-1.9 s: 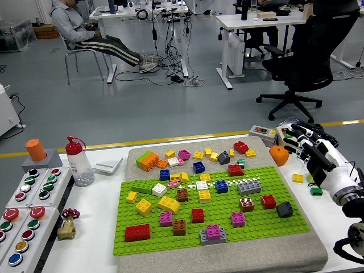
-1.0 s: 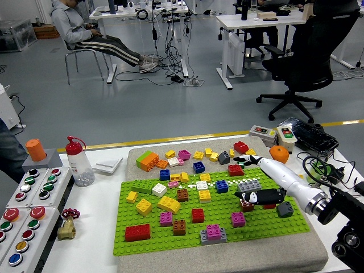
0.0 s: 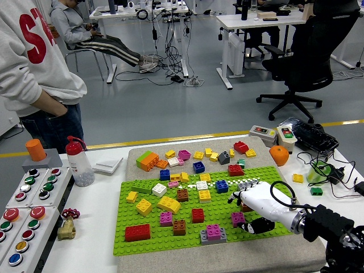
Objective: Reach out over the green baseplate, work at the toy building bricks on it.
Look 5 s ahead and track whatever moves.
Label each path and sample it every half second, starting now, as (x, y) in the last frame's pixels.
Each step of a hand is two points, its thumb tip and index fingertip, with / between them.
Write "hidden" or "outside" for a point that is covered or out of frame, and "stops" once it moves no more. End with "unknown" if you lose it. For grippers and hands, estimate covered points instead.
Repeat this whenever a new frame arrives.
magenta square toy brick: (238, 220) (238, 220) (238, 220) (238, 220) (238, 220) (238, 220) (238, 220) (235, 216) (225, 210) (212, 213) (211, 218)
white and black robot hand: (238, 225)/(229, 202) (241, 226)/(231, 206) (242, 225)/(232, 205) (239, 226)/(231, 205) (239, 226)/(235, 209) (239, 226)/(236, 211) (239, 227)/(236, 212) (235, 222)/(233, 208) (225, 217)/(224, 202) (212, 220)/(211, 205) (211, 225)/(210, 210)

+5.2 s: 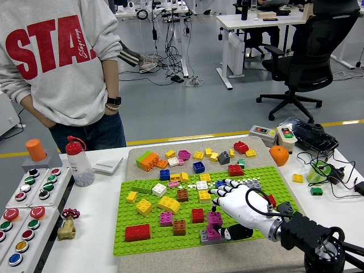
magenta square toy brick: (214, 220) (214, 226) (213, 227) (214, 226) (215, 226) (216, 225) (217, 224) stops
white and black robot hand: (214, 226)/(213, 212) (214, 234)/(213, 218) (213, 235)/(212, 220) (214, 234)/(212, 218) (216, 234)/(215, 218) (217, 233)/(216, 217) (218, 232)/(214, 215) (219, 230)/(212, 212) (219, 230)/(212, 211) (221, 233)/(213, 212) (222, 233)/(214, 212)

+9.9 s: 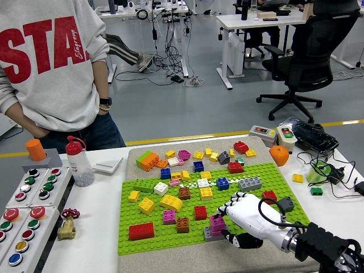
white and black robot hand: (222, 231)/(215, 218) (223, 233)/(215, 220) (223, 234)/(216, 221) (223, 234)/(216, 221) (223, 234)/(215, 221) (222, 231)/(214, 219) (219, 208)/(213, 195) (243, 176)/(236, 160) (261, 186)/(253, 169) (264, 189)/(257, 170) (257, 176)/(255, 157)

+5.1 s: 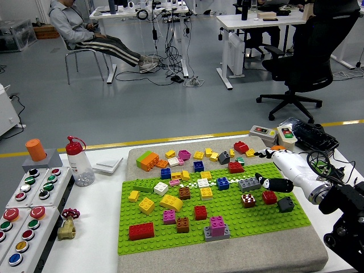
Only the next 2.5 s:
white and black robot hand: (256, 174)/(255, 154) (284, 152)/(285, 142) (299, 144)/(297, 140) (314, 148)/(297, 150) (317, 149)/(297, 150) (318, 149)/(297, 150)

